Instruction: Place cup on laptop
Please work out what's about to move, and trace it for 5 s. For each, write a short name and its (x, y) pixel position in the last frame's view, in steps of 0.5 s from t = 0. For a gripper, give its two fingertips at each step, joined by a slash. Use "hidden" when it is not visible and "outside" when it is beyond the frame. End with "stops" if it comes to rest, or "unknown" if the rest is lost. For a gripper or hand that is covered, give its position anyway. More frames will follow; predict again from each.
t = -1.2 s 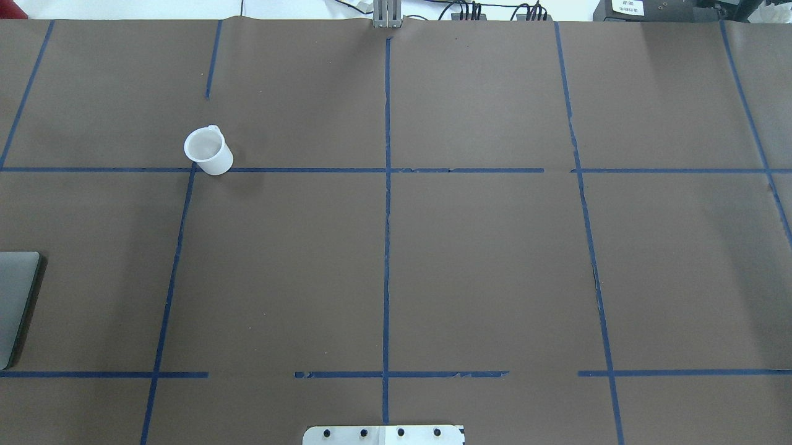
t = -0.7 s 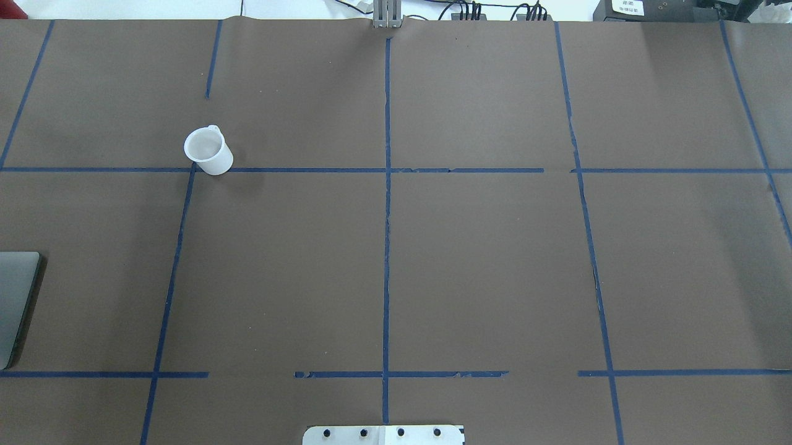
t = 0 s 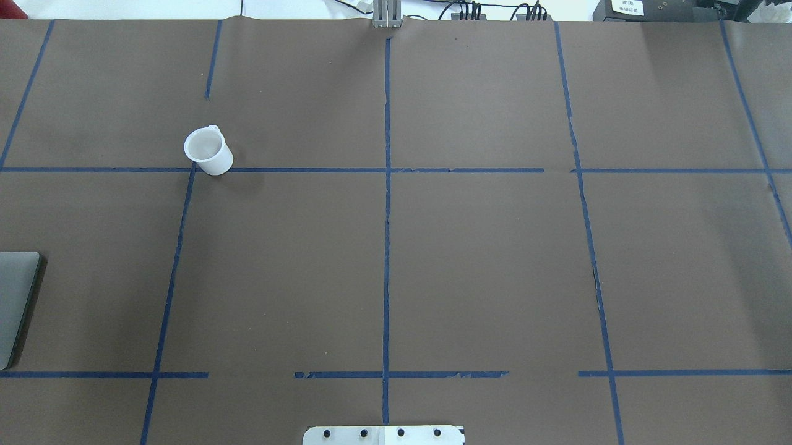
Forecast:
white cup: (209, 150) (209, 150) (209, 150) (209, 150) (209, 150) (206, 141) (167, 119) (125, 101) hidden hidden hidden
robot's left gripper: outside outside/(34, 102) (110, 82)/(153, 89) (188, 113)/(228, 114) (204, 136)/(242, 139) (222, 141)/(228, 141) (194, 107)/(201, 106) (97, 91)/(105, 91) outside outside outside

